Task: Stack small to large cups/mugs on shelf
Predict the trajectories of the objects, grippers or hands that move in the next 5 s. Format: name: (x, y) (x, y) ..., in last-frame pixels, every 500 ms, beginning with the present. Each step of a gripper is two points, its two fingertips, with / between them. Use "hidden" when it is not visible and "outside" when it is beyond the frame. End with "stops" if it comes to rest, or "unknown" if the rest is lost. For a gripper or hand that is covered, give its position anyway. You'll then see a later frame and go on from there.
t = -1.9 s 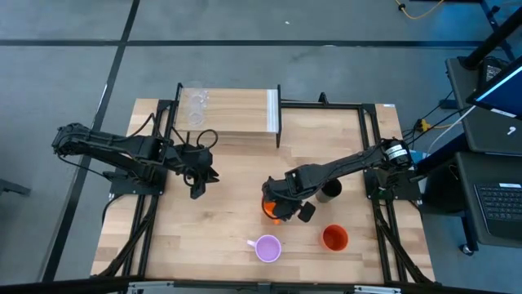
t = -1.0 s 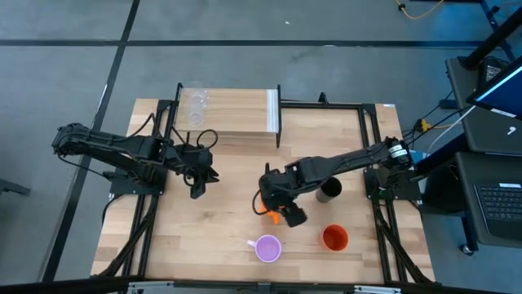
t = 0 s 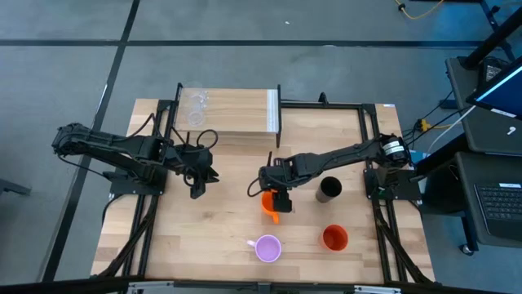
orange mug with handle: (272, 207) (272, 206) (274, 206) (278, 205) (280, 203) stops
robot's left gripper: (219, 176)/(219, 180) (219, 176)/(219, 180) (219, 176)/(219, 180) (219, 176)/(219, 180) (219, 176)/(219, 180) (219, 176)/(219, 180) (220, 175)/(220, 180) (246, 180)/(244, 188) (270, 183)/(267, 192) (280, 203)/(277, 212) (279, 206)/(275, 215)
robot's right gripper: (274, 196)/(274, 185) (274, 197)/(274, 188) (270, 195)/(270, 194) (273, 197)/(272, 196) (274, 199)/(269, 194) (279, 196)/(275, 187) (297, 202)/(294, 194) (309, 183)/(306, 175) (327, 160)/(327, 151) (339, 154)/(339, 145) (339, 153)/(339, 145)

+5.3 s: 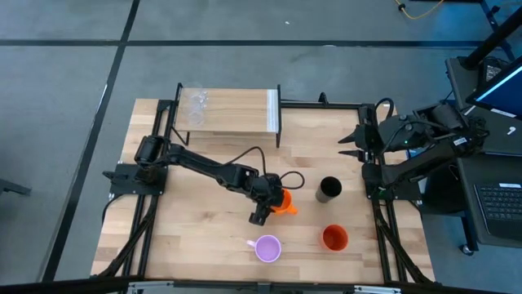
orange mug with handle: (281, 202) (277, 199) (273, 196) (259, 157) (245, 118) (234, 87) (230, 89) (226, 93) (229, 96) stops
robot's left gripper: (278, 203)/(275, 212) (273, 199)/(270, 208) (271, 202)/(270, 205) (258, 174)/(258, 174) (235, 106)/(235, 106) (232, 93)/(232, 93) (231, 96)/(231, 96) (228, 98)/(228, 98) (228, 101)/(228, 102) stops
robot's right gripper: (339, 153)/(339, 145) (340, 153)/(339, 145) (340, 153)/(339, 144) (340, 153)/(339, 144) (338, 151)/(338, 143) (324, 125)/(328, 117) (319, 122)/(322, 115) (319, 113)/(323, 106) stops

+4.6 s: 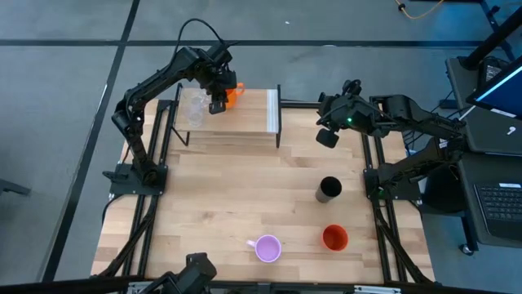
robot's left gripper: (228, 101)/(228, 102) (228, 100)/(227, 102) (226, 97)/(225, 103) (227, 92)/(227, 98) (232, 106)/(232, 112) (239, 164)/(236, 171) (254, 185)/(251, 194) (244, 209)/(240, 220) (257, 229)/(253, 240) (261, 247)/(255, 258) (263, 250)/(256, 260)
robot's right gripper: (317, 112)/(321, 105) (318, 112)/(321, 105) (318, 112)/(321, 105) (317, 115)/(320, 107) (316, 115)/(320, 108) (312, 130)/(315, 123) (313, 134)/(316, 127) stops

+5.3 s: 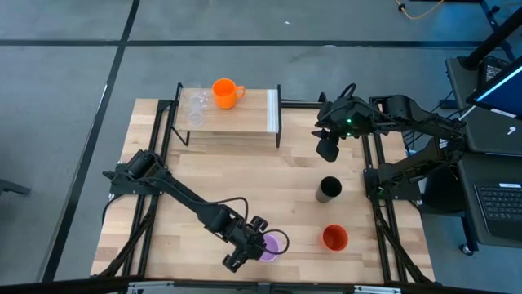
purple mug: (267, 248) (263, 242) (262, 241) (259, 230) hidden hidden hidden hidden hidden hidden (223, 197)
robot's left gripper: (261, 247)/(254, 257) (259, 236)/(252, 246) (258, 240)/(251, 249) (258, 243)/(258, 244) (254, 202)/(254, 203) (250, 187)/(250, 187) (229, 180)/(229, 180) (230, 190)/(230, 190) (232, 193)/(232, 193) (232, 195)/(234, 196) (233, 194)/(239, 197)
robot's right gripper: (312, 134)/(315, 127) (312, 134)/(315, 127) (312, 134)/(315, 127) (312, 134)/(315, 127) (312, 134)/(315, 127) (313, 134)/(316, 128) (322, 138)/(325, 131) (320, 136)/(323, 129) (319, 133)/(322, 126) stops

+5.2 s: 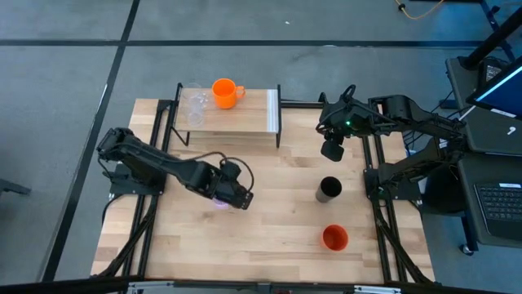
purple mug: (223, 197) (223, 197) (224, 197) (224, 198) (224, 198) (224, 198) hidden hidden hidden (224, 152) (223, 124)
robot's left gripper: (236, 189)/(241, 192) (228, 189)/(233, 196) (220, 196)/(220, 207) (221, 198)/(222, 209) (223, 199)/(223, 210) (224, 199)/(224, 210) (223, 200)/(223, 211) (220, 202)/(221, 212) (223, 206)/(223, 207) (225, 157)/(225, 158) (225, 127)/(225, 127)

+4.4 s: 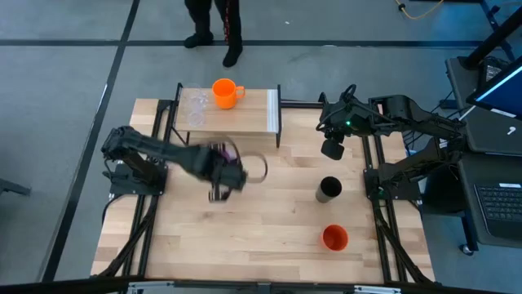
purple mug: (224, 158) (223, 130) (223, 113) stops
robot's left gripper: (225, 172)/(225, 173) (223, 128)/(223, 129) (223, 126)/(223, 126) (224, 127)/(224, 128) (227, 123)/(227, 126) (226, 120)/(226, 125) (232, 105)/(232, 113) (224, 123)/(225, 130) (218, 155)/(218, 162) (198, 145)/(199, 153) (205, 141)/(207, 148)

